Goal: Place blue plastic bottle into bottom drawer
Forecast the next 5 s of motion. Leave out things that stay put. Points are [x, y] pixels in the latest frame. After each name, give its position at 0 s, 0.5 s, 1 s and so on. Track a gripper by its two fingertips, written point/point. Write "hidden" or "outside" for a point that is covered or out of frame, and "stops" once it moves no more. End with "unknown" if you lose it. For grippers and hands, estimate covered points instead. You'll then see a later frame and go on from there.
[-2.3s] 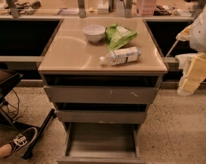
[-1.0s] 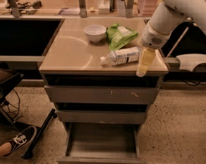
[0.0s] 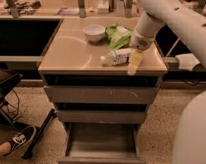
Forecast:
clear plastic bottle with blue label: [123, 56] [125, 52] [126, 52] [126, 55] [127, 58] [133, 56] [143, 52] [138, 48] [141, 48] [135, 75] [129, 102]
robot gripper with yellow fingers: [131, 74]/[129, 44] [132, 73]/[132, 46] [131, 73]/[132, 46] [131, 67]/[132, 49] [131, 65]/[132, 51] [137, 64]/[138, 50] [143, 61]/[146, 46] [138, 61]/[145, 44] [141, 63]/[148, 44] [135, 89]/[143, 71] [129, 114]/[137, 99]

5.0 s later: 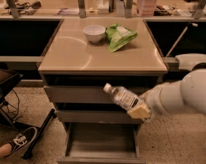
clear plastic bottle with blue label: [129, 102] [129, 109] [129, 118] [129, 127] [129, 137] [126, 138] [121, 136] [122, 136] [124, 138] [124, 140] [123, 138]
robot gripper with yellow fingers: [129, 114]/[137, 99] [129, 122]/[137, 106] [130, 130]/[137, 115] [130, 139]/[136, 126] [130, 148]/[136, 136] [126, 148]/[132, 137] [119, 144]/[126, 134] [120, 144]/[126, 134] [122, 146]/[128, 137] [121, 146]/[127, 139] [120, 143]/[126, 137]

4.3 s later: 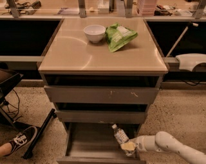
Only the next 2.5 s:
clear plastic bottle with blue label: [124, 141] [123, 138] [119, 140] [115, 143] stops
robot gripper with yellow fingers: [121, 147]/[127, 140] [120, 144]/[126, 138] [117, 145]/[123, 139] [114, 148]/[119, 143] stops

